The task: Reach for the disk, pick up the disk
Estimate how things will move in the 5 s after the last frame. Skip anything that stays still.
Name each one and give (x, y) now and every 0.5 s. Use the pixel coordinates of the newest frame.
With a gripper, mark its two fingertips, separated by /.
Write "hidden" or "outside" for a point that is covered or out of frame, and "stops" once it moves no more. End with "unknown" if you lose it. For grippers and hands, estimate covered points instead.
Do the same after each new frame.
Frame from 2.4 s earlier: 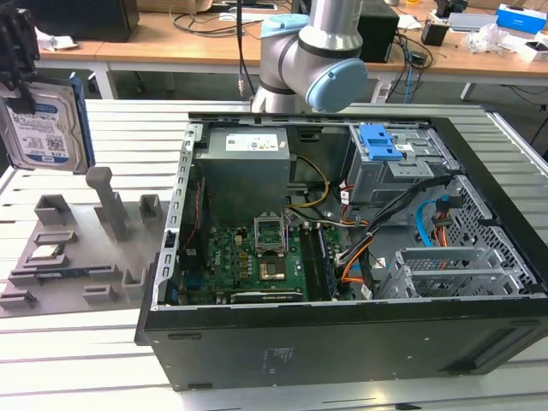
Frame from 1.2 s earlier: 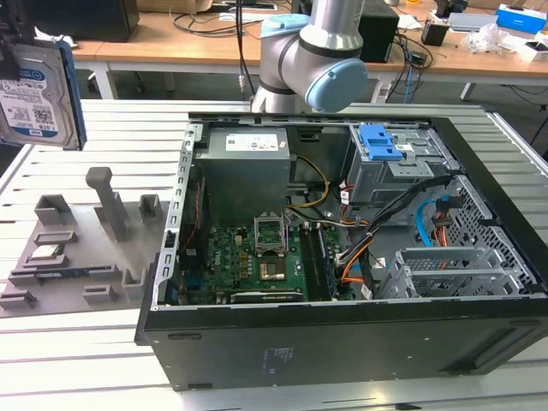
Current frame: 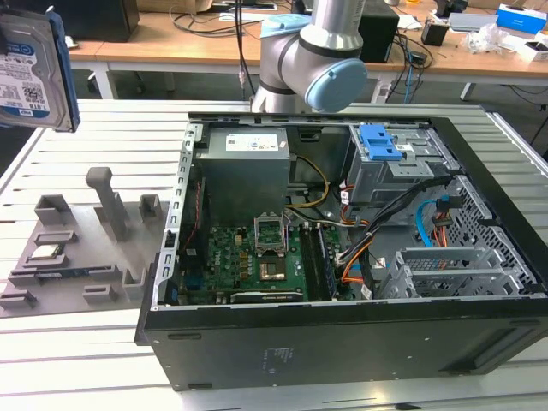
hard disk in blue caddy: (26, 73) (21, 63) (17, 54) (11, 43) (7, 33) (3, 22) (2, 16) (8, 13) (19, 15) (34, 16) (51, 17)

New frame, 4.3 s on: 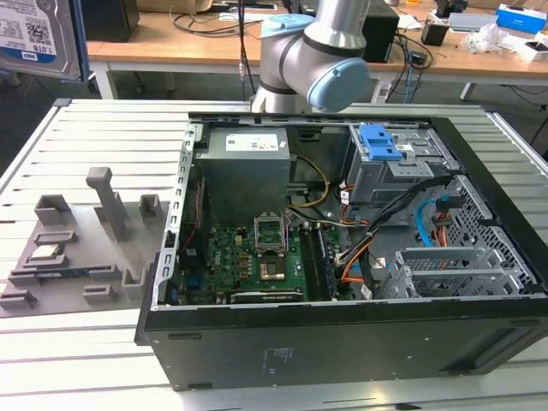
hard disk in blue caddy: (27, 15) (45, 17) (62, 17) (80, 18) (97, 19) (115, 19) (133, 19) (149, 19) (166, 20) (183, 21) (203, 21)

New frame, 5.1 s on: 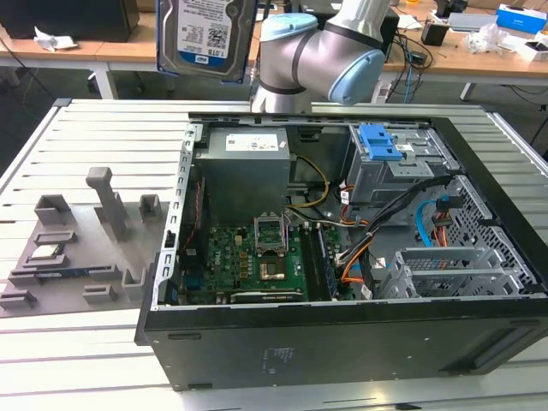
hard disk in blue caddy: (207, 21) (223, 21) (238, 21) (253, 21) (271, 22) (285, 23) (299, 23) (317, 24) (336, 24) (355, 24) (374, 25)

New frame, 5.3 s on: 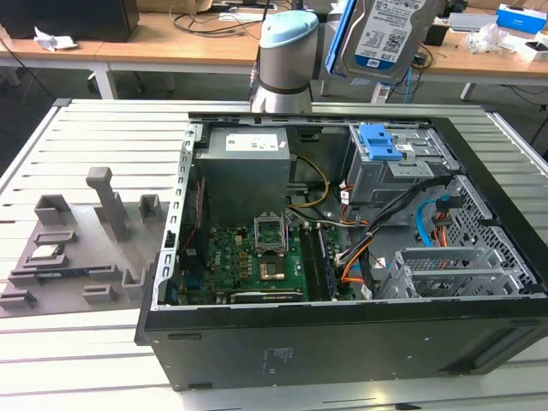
hard disk in blue caddy: (385, 25) (399, 25) (417, 26) (433, 26) (442, 27) (449, 28) (455, 29) (456, 30) (460, 32) (464, 35) (468, 38)

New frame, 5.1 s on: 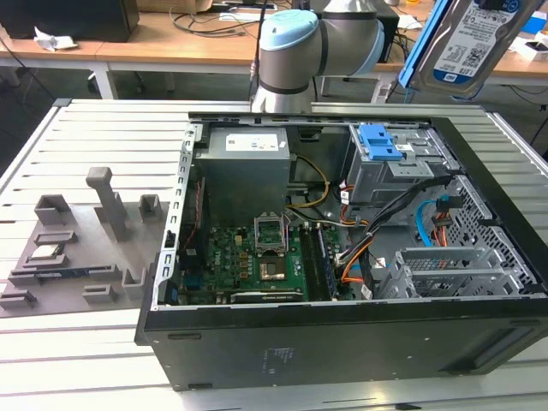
hard disk in blue caddy: (468, 39) (471, 40) (474, 43) (479, 47) (483, 50) (487, 53) (490, 56) (493, 59) (496, 62) (499, 65) (503, 68)
black robot gripper: (490, 9)/(482, 3) (493, 10)/(485, 5) (497, 13)/(489, 7) (502, 17)/(494, 11) (506, 20)/(498, 14) (510, 22)/(502, 16) (514, 25)/(506, 19) (518, 27)/(509, 21) (522, 30)/(513, 24) (526, 33)/(517, 27) (530, 36)/(521, 30)

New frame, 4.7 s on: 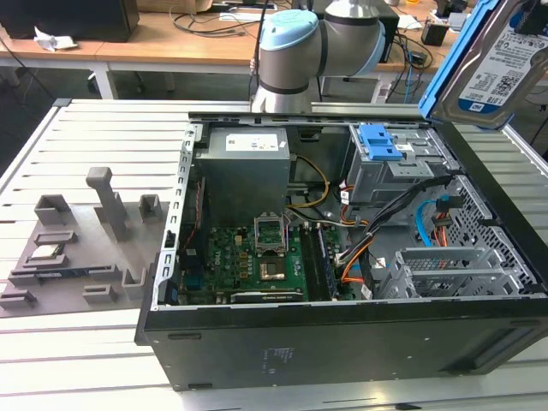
hard disk in blue caddy: (500, 66) (504, 70) (508, 73) (511, 76) (515, 80) (519, 84) (523, 87) (525, 90) (528, 93) (529, 97) (526, 107)
black robot gripper: (527, 33)/(518, 27) (531, 37)/(523, 31) (536, 40)/(527, 34) (539, 43)/(530, 37) (544, 47)/(535, 41) (546, 49)/(538, 43) outside outside outside outside outside

